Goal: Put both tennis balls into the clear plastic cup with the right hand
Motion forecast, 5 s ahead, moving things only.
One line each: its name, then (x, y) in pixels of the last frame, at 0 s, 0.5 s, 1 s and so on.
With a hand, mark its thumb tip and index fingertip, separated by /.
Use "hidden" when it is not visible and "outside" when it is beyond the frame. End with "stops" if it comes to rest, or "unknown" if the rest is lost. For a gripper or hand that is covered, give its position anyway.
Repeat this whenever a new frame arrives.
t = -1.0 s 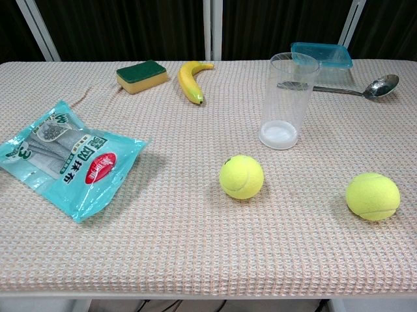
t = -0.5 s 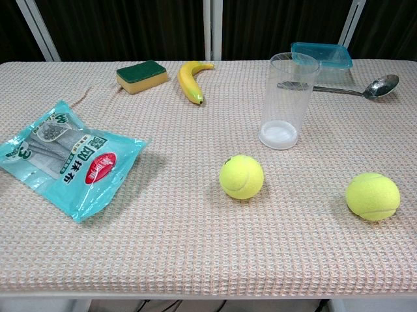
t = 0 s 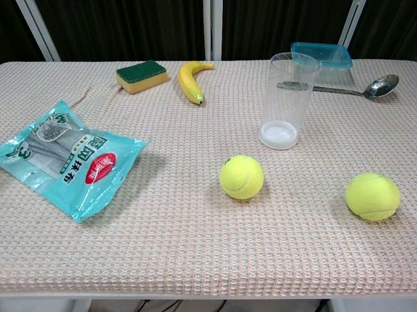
yellow tennis ball: (373, 196) (373, 196) (373, 196) (377, 121) (322, 13) (300, 41) (278, 111) (280, 122) stops
yellow tennis ball: (242, 177) (242, 177) (242, 177) (242, 177) (242, 177) (242, 177) (242, 177) (242, 177) (242, 177) (242, 178) (232, 149)
clear plastic cup: (287, 100) (287, 100) (287, 100) (287, 100) (287, 100) (286, 99) (280, 94) (287, 100) stops
five-fingered robot hand: outside (407, 220)/(354, 148) (381, 224)/(338, 176) (373, 150)/(346, 107) (317, 42)/(304, 0) (302, 51)/(289, 0) (295, 63)/(269, 0) (273, 104)/(225, 19) (280, 175)/(226, 117) (263, 191)/(225, 159) (253, 160)/(218, 129)

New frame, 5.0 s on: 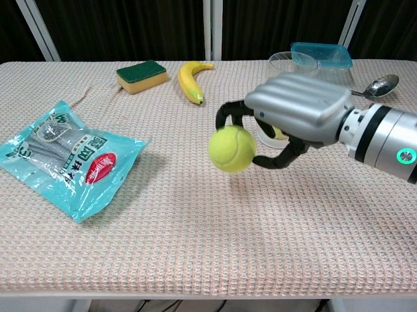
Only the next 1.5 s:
yellow tennis ball: (232, 149) (277, 8) (309, 27) (297, 55)
five-fingered robot hand: (253, 160)/(218, 129) (297, 27)/(262, 0) (331, 35)/(304, 6) (327, 50)/(302, 14)

